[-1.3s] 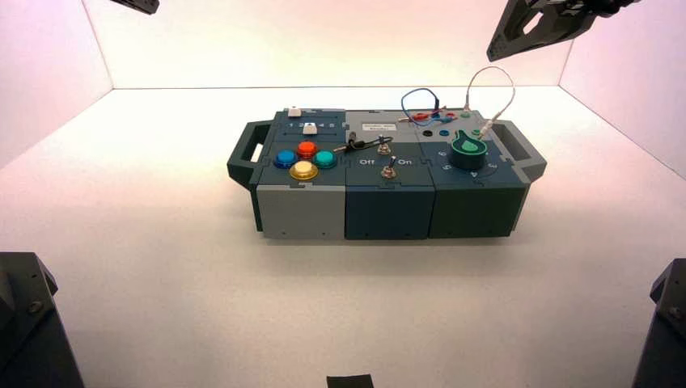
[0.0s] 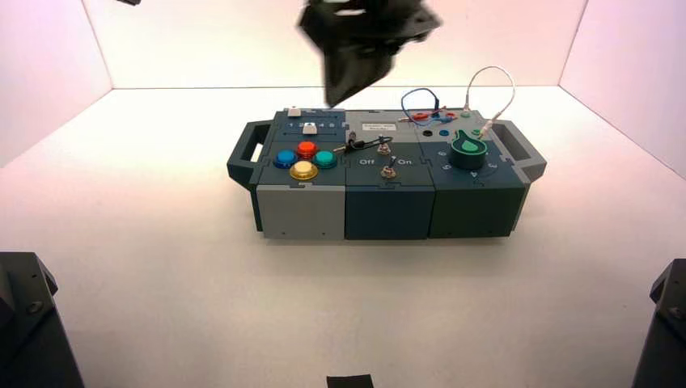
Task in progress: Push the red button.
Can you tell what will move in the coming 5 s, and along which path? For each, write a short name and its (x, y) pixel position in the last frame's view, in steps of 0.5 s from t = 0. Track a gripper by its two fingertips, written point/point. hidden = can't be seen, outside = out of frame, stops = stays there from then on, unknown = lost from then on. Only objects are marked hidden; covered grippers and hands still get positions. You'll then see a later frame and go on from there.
robot's right gripper: (338, 92)/(338, 92) (297, 127)/(297, 127) (296, 139)/(296, 139) (306, 126)/(306, 126) (307, 136)/(307, 136) (305, 140)/(305, 140) (329, 35)/(329, 35) outside outside outside (523, 2)/(523, 2)

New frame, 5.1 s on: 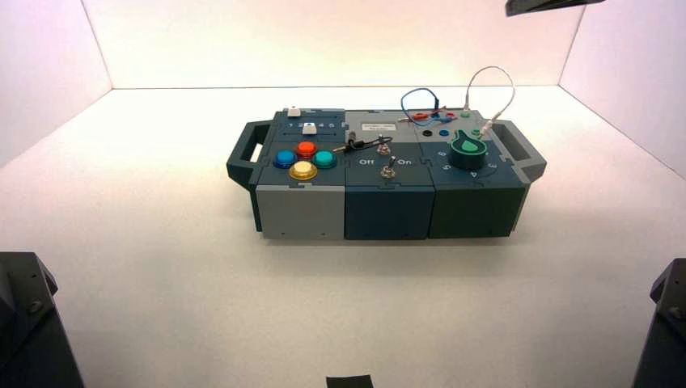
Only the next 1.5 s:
robot's right gripper: outside outside (529, 13)/(529, 13) (524, 28)/(524, 28)

